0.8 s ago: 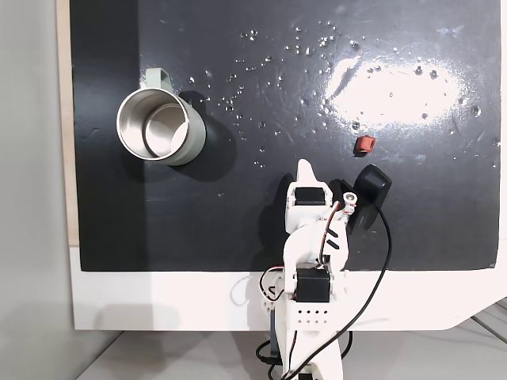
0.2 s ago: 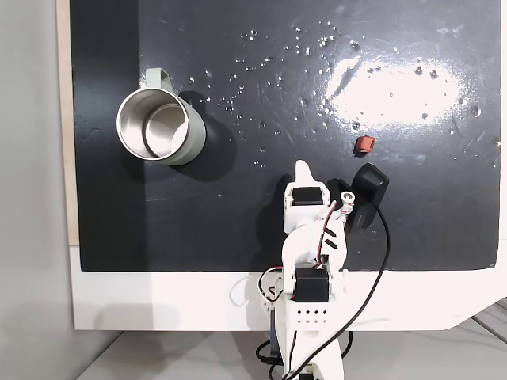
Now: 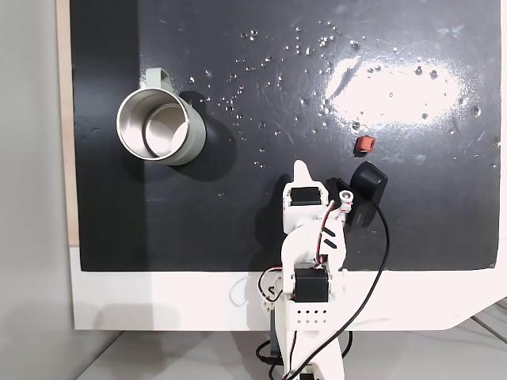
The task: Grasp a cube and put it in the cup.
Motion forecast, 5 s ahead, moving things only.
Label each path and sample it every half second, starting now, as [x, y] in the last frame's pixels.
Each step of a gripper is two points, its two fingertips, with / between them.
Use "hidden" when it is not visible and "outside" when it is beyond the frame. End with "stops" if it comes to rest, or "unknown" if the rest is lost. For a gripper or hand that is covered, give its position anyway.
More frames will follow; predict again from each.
gripper: [303, 163]/[303, 163] [323, 156]/[323, 156] [367, 146]/[367, 146] [372, 142]/[372, 142] [371, 148]/[371, 148] [369, 153]/[381, 138] [364, 160]/[379, 139] [363, 161]/[378, 141] [363, 156]/[379, 134] [361, 158]/[376, 137] [363, 156]/[368, 148]

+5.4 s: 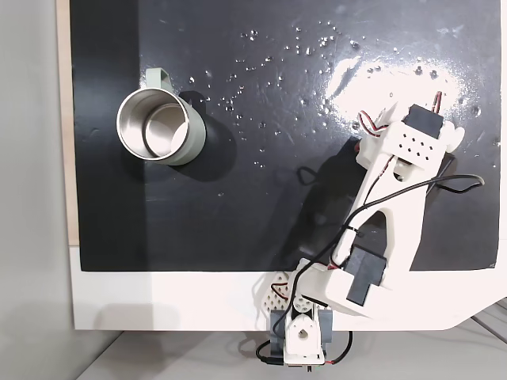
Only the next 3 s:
small red cube: [364, 146] [365, 136] [340, 110] hidden hidden hidden hidden
gripper: [365, 154]/[370, 147] [369, 139]/[375, 130] [361, 128]/[367, 119] [270, 72]/[270, 61] [174, 93]/[169, 86] [154, 118]/[147, 112] [151, 135]/[126, 116]

